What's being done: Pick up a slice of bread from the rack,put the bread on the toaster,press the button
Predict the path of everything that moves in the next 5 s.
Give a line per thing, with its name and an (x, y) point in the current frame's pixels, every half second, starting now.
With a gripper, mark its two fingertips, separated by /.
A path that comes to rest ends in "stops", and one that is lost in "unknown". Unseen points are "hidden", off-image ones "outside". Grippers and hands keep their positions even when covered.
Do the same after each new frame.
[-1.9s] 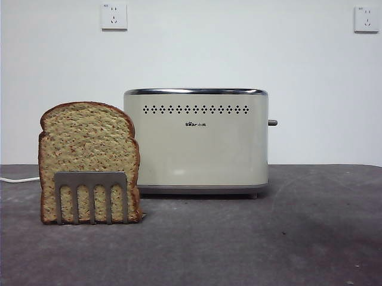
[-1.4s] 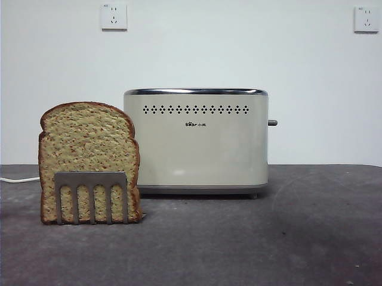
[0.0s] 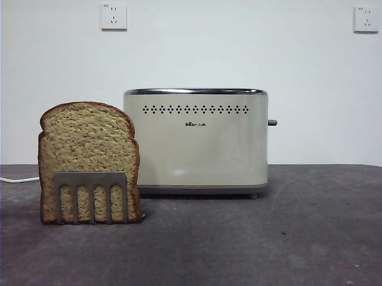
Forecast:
slice of bread: (90, 164) (90, 164) (90, 164) (89, 164) (96, 124) (133, 34) (175, 28) (184, 61) (192, 69) (195, 81) (195, 101)
left gripper: outside (45, 5)/(50, 1) (92, 101)/(88, 99) (96, 129)/(97, 124) (104, 88)/(104, 85) (116, 9)/(117, 7) outside (188, 41)/(186, 40) (197, 49)/(195, 48) (197, 51)/(197, 50) (194, 55)/(196, 53)

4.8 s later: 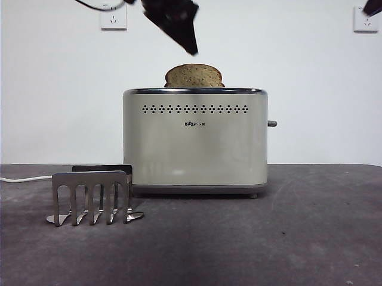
slice of bread: (195, 101) (195, 101) (195, 101) (195, 109) (195, 122) (195, 122) (195, 119) (194, 100) stops
gray toaster lever: (273, 123) (273, 123) (273, 124) (273, 132) (272, 149) (272, 148) (272, 141) (272, 123) stops
right gripper: (366, 15)/(363, 12) (283, 68)/(280, 65) (269, 108)/(267, 106) (267, 126)/(266, 125) (267, 142)/(266, 141) (268, 142)/(266, 140) (273, 124)/(271, 122) (304, 24)/(302, 23) outside outside outside

